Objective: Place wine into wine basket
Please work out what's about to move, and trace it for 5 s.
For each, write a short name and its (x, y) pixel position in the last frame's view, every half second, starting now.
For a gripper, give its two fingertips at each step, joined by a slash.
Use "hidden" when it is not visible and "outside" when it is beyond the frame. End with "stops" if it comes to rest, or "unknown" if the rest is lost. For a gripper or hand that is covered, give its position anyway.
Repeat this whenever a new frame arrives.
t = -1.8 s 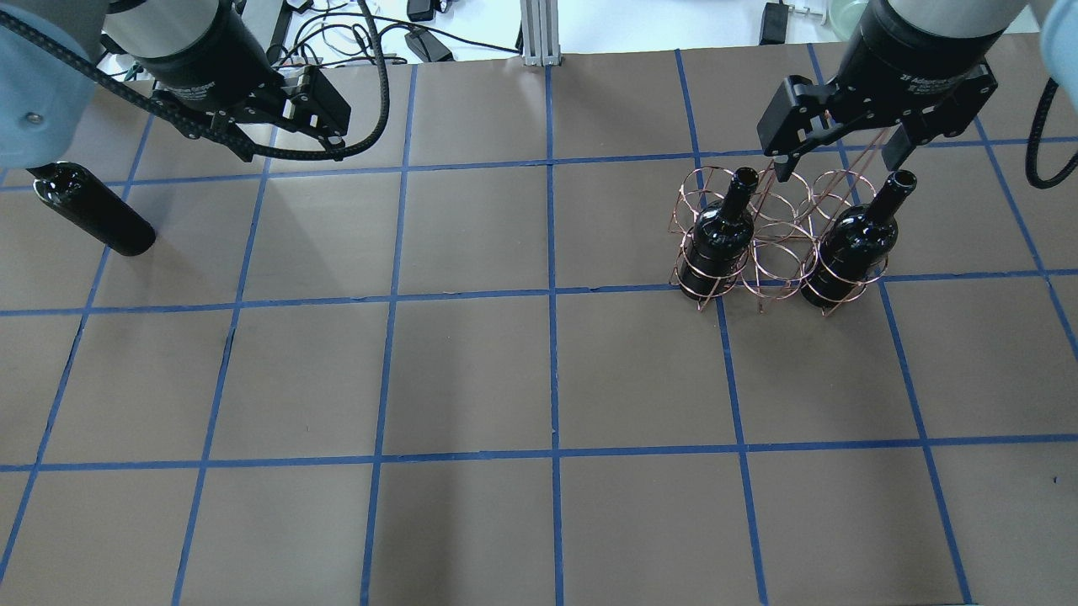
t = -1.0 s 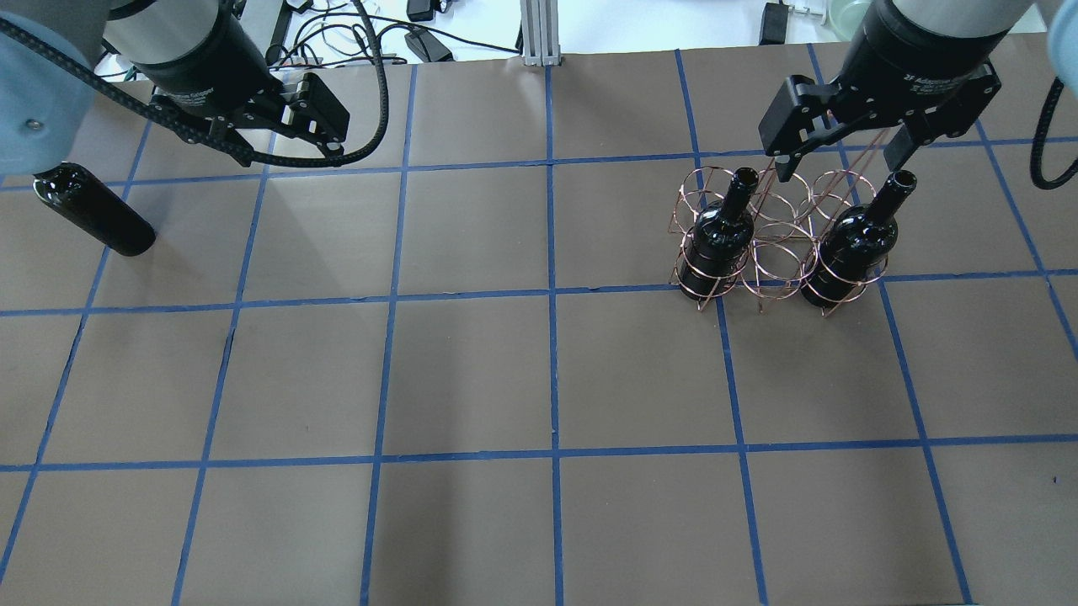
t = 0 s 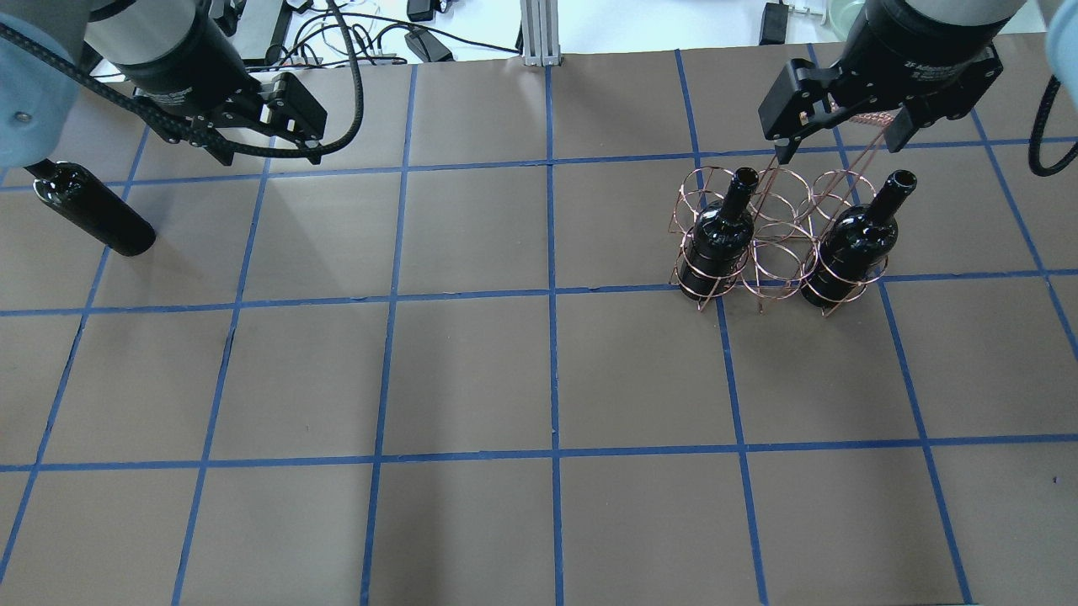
dark wine bottle: (89, 205) (89, 205) (89, 205) (89, 205) (89, 205) (89, 205) (89, 205) (99, 200) (129, 185) (158, 169) (236, 196)
robot's left gripper: (233, 159)/(314, 158) (121, 140)/(200, 140) outside/(56, 134) outside/(17, 142) outside/(26, 148) outside/(39, 146) outside/(45, 148) (12, 160)/(42, 158) (15, 157)/(37, 156) (81, 120)/(104, 118) (198, 128)/(223, 124)
robot's right gripper: (784, 157)/(885, 147) (785, 184)/(886, 174) (783, 184)/(883, 174) (778, 183)/(875, 175) (778, 190)/(870, 182) (779, 193)/(866, 186) (777, 192)/(869, 184) (780, 193)/(866, 186) stops

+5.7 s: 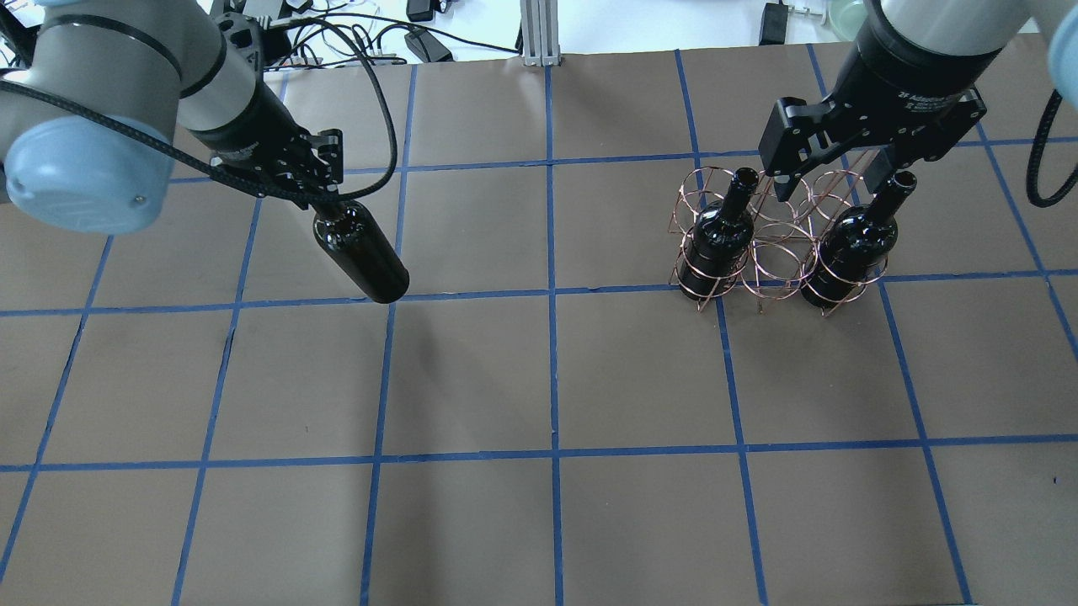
dark wine bottle: (357, 246) (386, 294) (386, 304) (389, 320) (398, 334) stops
robot's left gripper: (308, 203)/(334, 198) (339, 252)/(365, 249) (340, 265)/(366, 262) (344, 280)/(369, 276) (324, 288)/(380, 280) (265, 227)/(346, 215) (151, 191)/(236, 175) (84, 200)/(167, 174) (84, 210)/(166, 184) (50, 222)/(133, 194) (43, 228)/(126, 199)
robot's right gripper: (784, 195)/(864, 188) (779, 195)/(875, 186) (778, 195)/(879, 186) (779, 195)/(880, 186) (786, 194)/(889, 185) (795, 213)/(901, 205) (786, 206)/(890, 198) (733, 176)/(833, 171) (573, 202)/(668, 208) (399, 230)/(487, 248) (322, 264)/(405, 292)

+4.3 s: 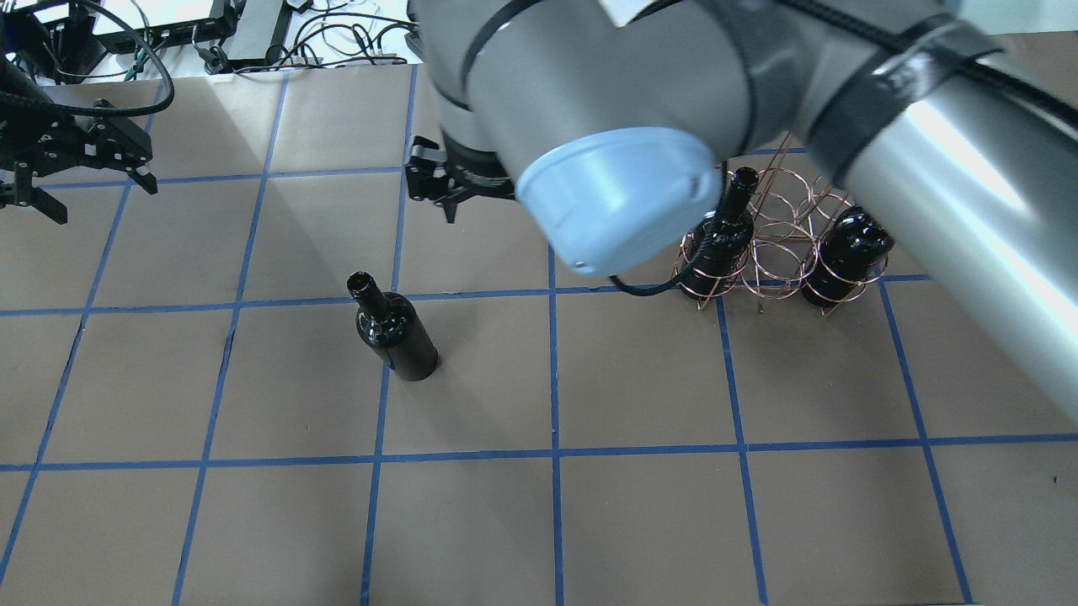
robot's left gripper: (65, 216)/(148, 190) (42, 227)/(126, 197) (47, 231)/(129, 202) (53, 237)/(135, 208) stops
robot's right gripper: (451, 221)/(542, 234) (343, 248)/(428, 274) (309, 283)/(388, 310) (322, 295)/(397, 318) (337, 299)/(405, 318) (347, 298)/(405, 314) (346, 288)/(404, 304) (353, 296)/(406, 311) (359, 298)/(401, 310) (363, 302)/(393, 311) (352, 304)/(379, 312)

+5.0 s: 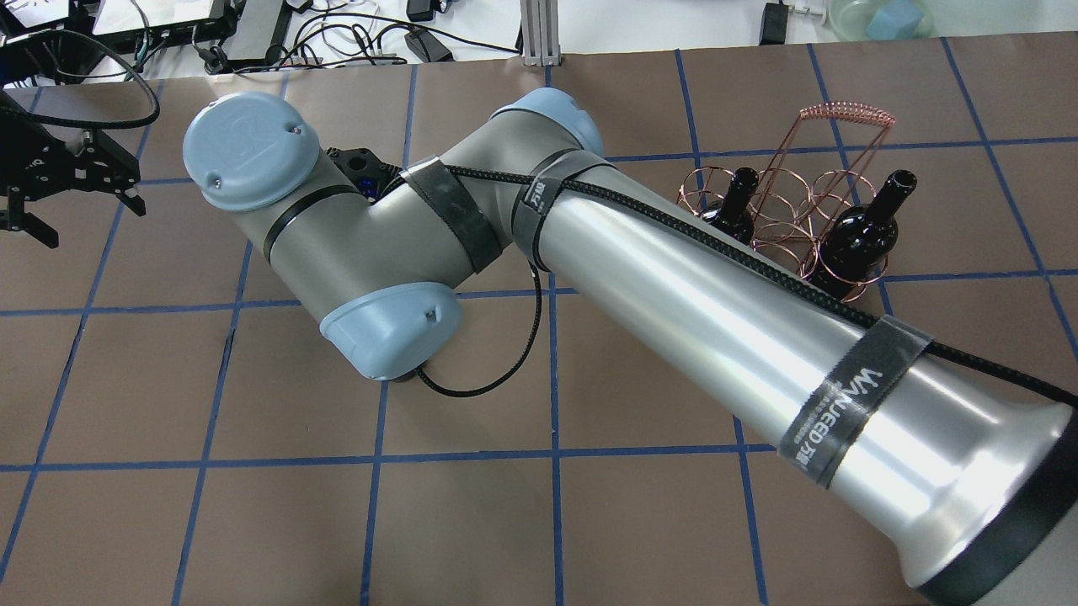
dark wine bottle: (394, 332) (394, 297) (574, 264) (736, 230) (823, 199) (849, 192) (836, 191) (822, 187) (815, 197) (813, 204) (811, 207)
robot's left gripper: (60, 239)/(140, 211) (60, 239)/(140, 211) (63, 239)/(144, 210) (113, 217)/(194, 195) (214, 189)/(293, 177) (236, 187)/(315, 175) (232, 202)/(313, 191) (228, 213)/(310, 202) (232, 217)/(313, 205) (240, 218)/(320, 207) (242, 219)/(322, 207)
robot's right gripper: (352, 304)/(379, 312) (389, 248)/(418, 257) (553, 186)/(588, 191) (739, 159)/(777, 158) (838, 128)/(876, 128) (869, 124)/(904, 123) (857, 135)/(890, 133) (838, 123)/(869, 121) (831, 141)/(861, 137) stops

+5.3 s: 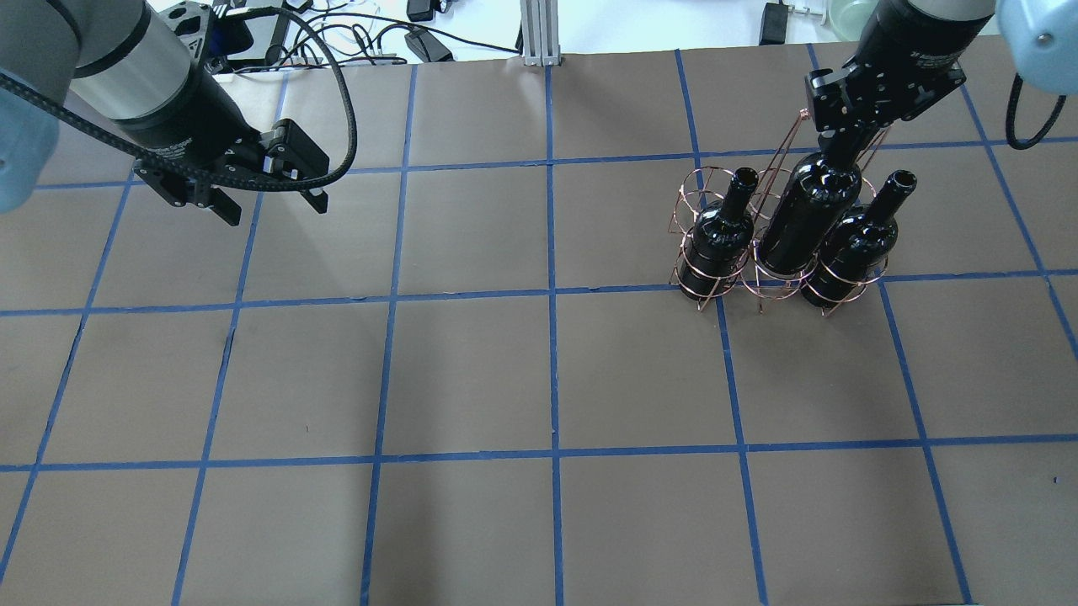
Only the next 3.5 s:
dark wine bottle: (810, 209) (804, 221) (797, 234) (791, 245) stops
robot's right gripper: (824, 155)/(853, 151) (814, 169)/(842, 166) (803, 186)/(829, 183) (798, 199)/(823, 196) (792, 197)/(829, 192) (798, 161)/(883, 150) (781, 152)/(881, 142) (768, 157)/(873, 141)

